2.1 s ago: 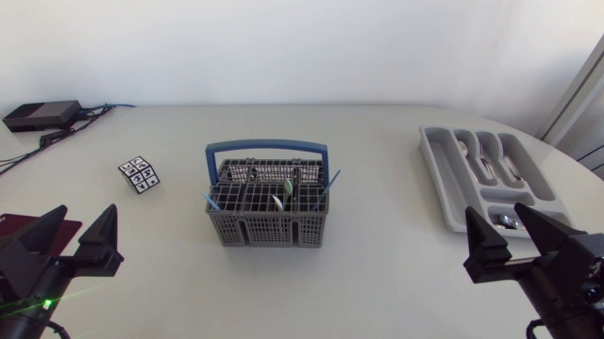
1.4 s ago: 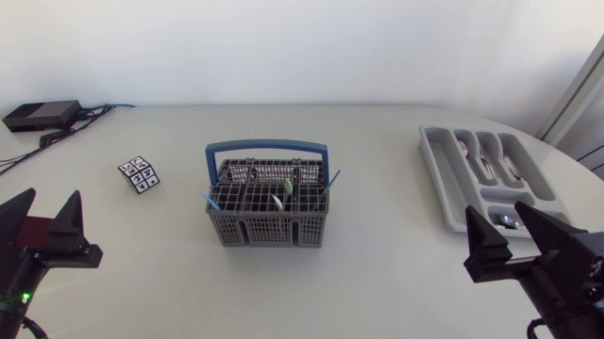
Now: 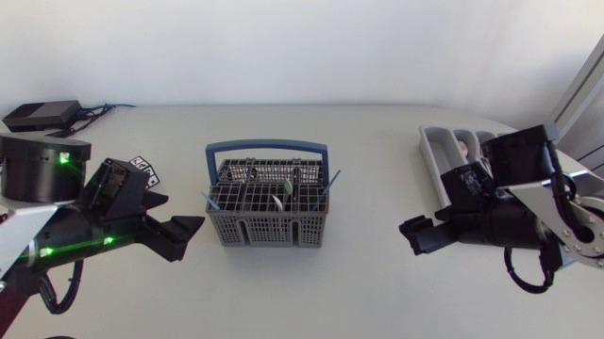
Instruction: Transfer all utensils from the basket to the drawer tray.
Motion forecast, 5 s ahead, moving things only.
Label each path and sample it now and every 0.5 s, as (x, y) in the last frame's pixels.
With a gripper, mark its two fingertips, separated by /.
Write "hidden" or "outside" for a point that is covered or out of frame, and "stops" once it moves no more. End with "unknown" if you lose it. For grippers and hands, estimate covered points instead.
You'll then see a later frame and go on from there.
blue straw: (223, 214) (223, 214) (223, 213) (224, 213) (222, 181) (220, 149) (239, 147) (273, 165) (301, 181) (308, 184) (336, 179)
robot's left gripper: (167, 197)/(206, 220) (192, 182)/(220, 210) (205, 189)/(221, 205) (216, 195)/(218, 197) (208, 174)/(209, 174) (183, 101)/(183, 101) (258, 140)/(258, 140) (295, 146)/(295, 146) (300, 144)/(300, 144) (300, 144)/(302, 145) (269, 53)/(292, 51)
robot's right gripper: (397, 232)/(436, 218) (385, 246)/(418, 225) (382, 248)/(414, 227) (375, 250)/(407, 226) (370, 239)/(402, 213) (366, 224)/(399, 193) (332, 215)/(364, 177) (302, 225)/(328, 189) (297, 214)/(309, 199) (300, 207)/(301, 205) (327, 208)/(328, 207)

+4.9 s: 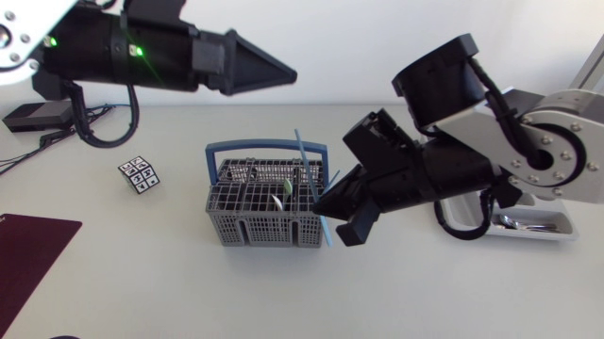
blue straw: (313, 187) (427, 144) (465, 163) (461, 174) (452, 193) stops
white plastic spoon: (281, 215) (281, 215) (281, 215) (281, 215) (281, 215) (281, 215) (282, 214) (283, 214) (274, 189) (284, 168) (328, 164)
robot's left gripper: (278, 75)/(300, 76) (249, 84)/(276, 98) (249, 120)/(269, 156) (255, 158)/(258, 204) (265, 168)/(257, 212) (279, 177)/(269, 205) (282, 193)/(276, 206) (280, 197)/(280, 198) (269, 173)/(269, 173) (263, 133)/(263, 133) (312, 141)/(312, 141)
robot's right gripper: (313, 211)/(315, 210) (417, 167)/(418, 167) (458, 178)/(459, 178) (458, 187)/(459, 187) (445, 193)/(467, 193) (422, 179)/(455, 171) (411, 177)/(445, 165) (405, 181)/(440, 169) (403, 182)/(439, 167) (395, 180)/(433, 157) (375, 172)/(414, 143)

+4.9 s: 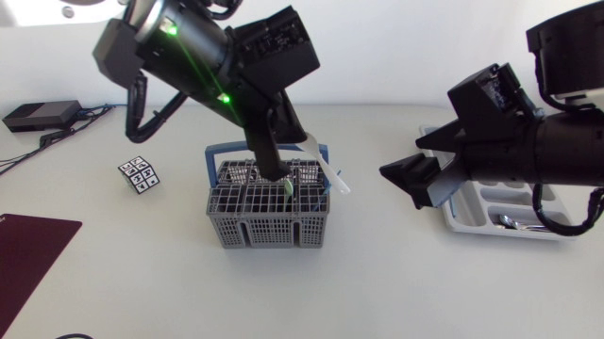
white plastic spoon: (321, 162) (355, 171) (358, 172) (359, 173) (360, 173) (357, 182) (387, 189) (450, 197) (503, 202) (526, 208) (529, 217)
robot's left gripper: (304, 138)/(304, 138) (335, 153)/(335, 153) (337, 154)/(337, 154) (338, 155)/(338, 155) (340, 158)/(340, 158) (343, 156)/(343, 156) (297, 65)/(333, 75) (258, 103)/(286, 141) (261, 128)/(277, 174) (267, 153)/(272, 204) (279, 162)/(275, 213)
robot's right gripper: (378, 175)/(417, 146) (354, 185)/(389, 153) (354, 181)/(372, 162) (352, 178)/(358, 172) (351, 177)/(353, 175) (351, 179)/(352, 178) (370, 194)/(370, 193) (450, 203)/(450, 202) (496, 209)/(496, 209) (521, 214)/(522, 212) (520, 225)/(527, 209)

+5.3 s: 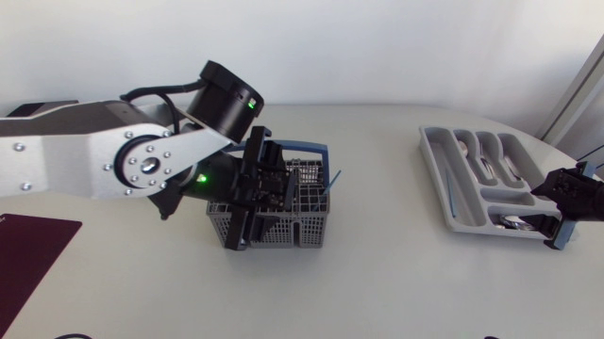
green plastic spoon: hidden hidden hidden hidden hidden hidden (290, 158) (314, 173) (338, 186) (354, 194) (354, 194)
robot's left gripper: (288, 175)/(279, 218) (297, 158)/(284, 187) (299, 170)/(284, 192) (300, 169)/(284, 190) (297, 155)/(282, 180) (291, 126)/(279, 156) (277, 116)/(268, 150) (302, 163)/(302, 163) (328, 174)/(328, 175) stops
robot's right gripper: (516, 222)/(529, 196) (476, 232)/(490, 197) (456, 242)/(471, 204) (455, 247)/(469, 208) (440, 256)/(455, 215) (410, 267)/(425, 222) (393, 271)/(410, 225) (364, 238)/(391, 195) (342, 213)/(368, 179) (340, 192)/(351, 178) (343, 190)/(345, 187)

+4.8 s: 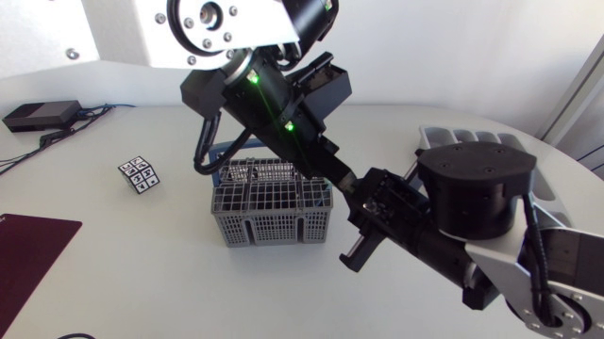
green plastic spoon: (355, 193) (353, 195) (362, 207) (417, 221) (466, 224) (507, 211) (520, 214) (524, 221) hidden hidden hidden
robot's left gripper: (330, 174)/(330, 174) (325, 168)/(325, 168) (322, 127)/(322, 127) (316, 148)/(316, 148) (325, 160)/(325, 160) (321, 170)/(321, 170) (325, 172)/(325, 172) (334, 186)/(334, 186) (337, 170)/(337, 170) (336, 164)/(357, 188) (343, 175)/(352, 185)
robot's right gripper: (344, 189)/(347, 184) (344, 192)/(346, 189) (352, 208)/(354, 205) (407, 222)/(409, 220) (453, 235)/(454, 232) (498, 214)/(499, 212) (512, 216)/(513, 214) (517, 227)/(519, 213) (496, 235)/(506, 204) (468, 248)/(479, 214) (451, 249)/(462, 214)

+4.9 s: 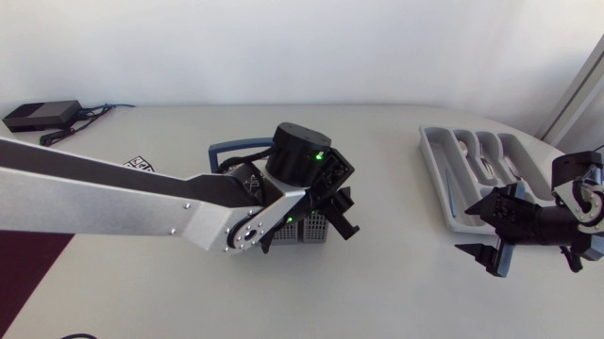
blue straw: hidden hidden (326, 186) (327, 150) (329, 139) (336, 177) (338, 183) (338, 183) (337, 183) (341, 196) (412, 190)
robot's left gripper: (340, 176)/(352, 190) (343, 173)/(344, 175) (341, 160)/(342, 161) (335, 119)/(336, 119) (338, 107)/(339, 108) (342, 143)/(342, 143) (344, 149)/(345, 149) (345, 148)/(346, 148) (345, 147)/(347, 148) (336, 143)/(357, 149) (299, 110)/(328, 115)
robot's right gripper: (454, 250)/(465, 215) (442, 251)/(452, 215) (435, 253)/(445, 216) (424, 248)/(434, 210) (404, 225)/(420, 189) (351, 213)/(368, 185) (337, 202)/(347, 189) (336, 201)/(338, 197) (334, 201)/(334, 200) (335, 214)/(336, 214) (406, 208)/(407, 208)

